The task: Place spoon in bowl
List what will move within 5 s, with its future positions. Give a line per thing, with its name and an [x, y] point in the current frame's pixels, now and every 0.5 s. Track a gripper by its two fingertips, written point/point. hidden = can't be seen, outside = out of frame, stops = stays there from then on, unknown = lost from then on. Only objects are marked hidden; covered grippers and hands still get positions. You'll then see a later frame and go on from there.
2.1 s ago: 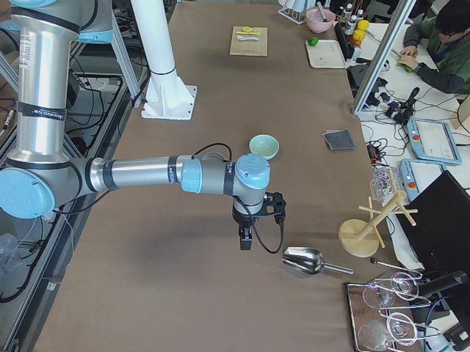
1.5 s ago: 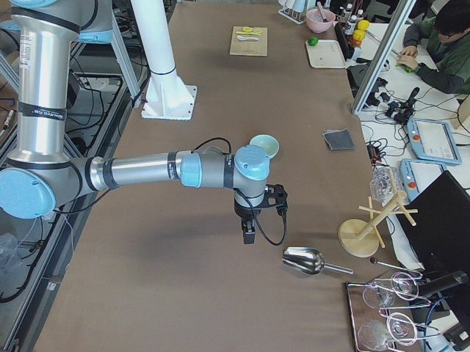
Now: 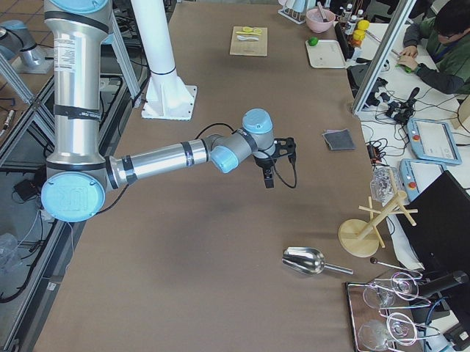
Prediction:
light green bowl: hidden hidden hidden [266, 132] [263, 104] [262, 99] stops
robot's left gripper: outside outside/[275, 2] outside/[275, 3] outside/[274, 4] outside/[274, 5] [278, 1]/[274, 6] [272, 15]/[271, 19] [259, 27]/[260, 32] [253, 29]/[254, 34] [251, 35]/[251, 39] [250, 39]/[250, 42]
robot's right gripper: [269, 166]/[271, 186] [268, 146]/[265, 162] [262, 150]/[259, 163] [261, 142]/[261, 143] [258, 113]/[258, 114] [260, 99]/[257, 104] [280, 93]/[275, 107] [296, 116]/[296, 133] [296, 149]/[300, 169] [285, 175]/[291, 197] [283, 179]/[289, 201]

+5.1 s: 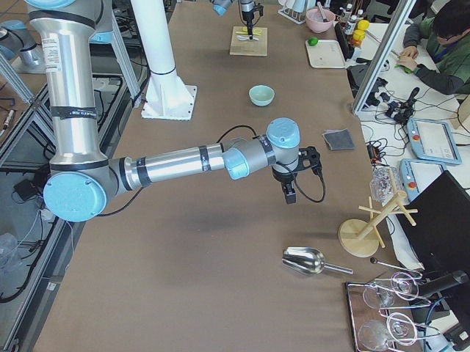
white spoon: [247, 38] [250, 40] [257, 59] [263, 76] [264, 83] [266, 90] stops
robot's left gripper: [250, 39]/[250, 42] [254, 43]/[254, 44] [268, 56]/[268, 57] [268, 81]/[269, 82] [269, 90]/[270, 91] [268, 81]/[272, 86] [271, 47]/[272, 55] [276, 1]/[273, 9] outside outside outside
robot's right gripper: [282, 179]/[289, 201] [282, 179]/[288, 201] [280, 182]/[286, 205] [279, 184]/[284, 207] [278, 184]/[283, 207] [278, 187]/[283, 210] [272, 201]/[274, 225] [258, 219]/[260, 246] [244, 229]/[247, 257] [239, 234]/[240, 263] [244, 228]/[246, 256]

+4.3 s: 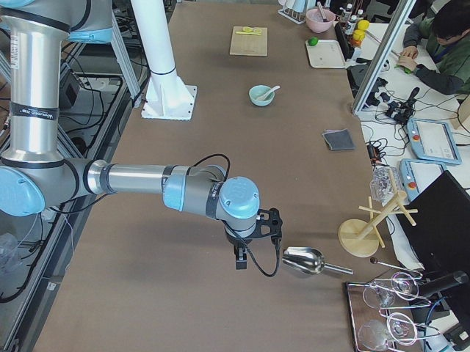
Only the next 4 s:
robot's right gripper: [240, 233]/[241, 261] [242, 230]/[244, 259] [243, 227]/[247, 255] stops

